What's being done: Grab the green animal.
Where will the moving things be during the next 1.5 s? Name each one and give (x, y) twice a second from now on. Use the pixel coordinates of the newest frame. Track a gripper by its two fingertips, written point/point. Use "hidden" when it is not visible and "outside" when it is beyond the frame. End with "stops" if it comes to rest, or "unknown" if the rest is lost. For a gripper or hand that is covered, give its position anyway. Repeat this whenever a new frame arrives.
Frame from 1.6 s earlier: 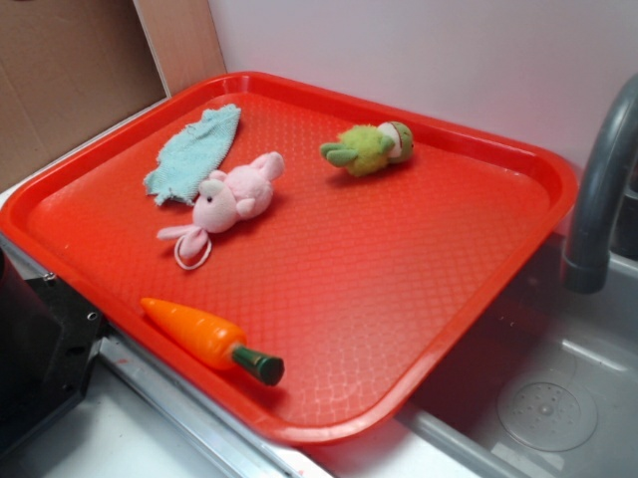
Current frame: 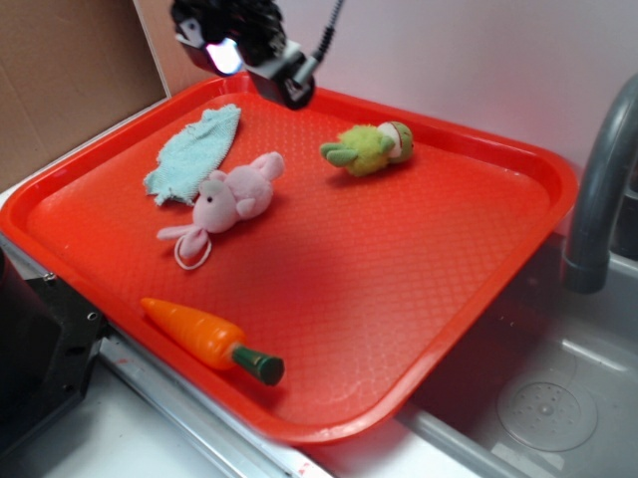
green plush animal: (369, 148) (371, 147) (383, 137) (380, 137)
robot's right gripper: (235, 74)/(292, 95) (311, 112)/(360, 134) (356, 136)/(392, 154) (356, 148)/(379, 160)

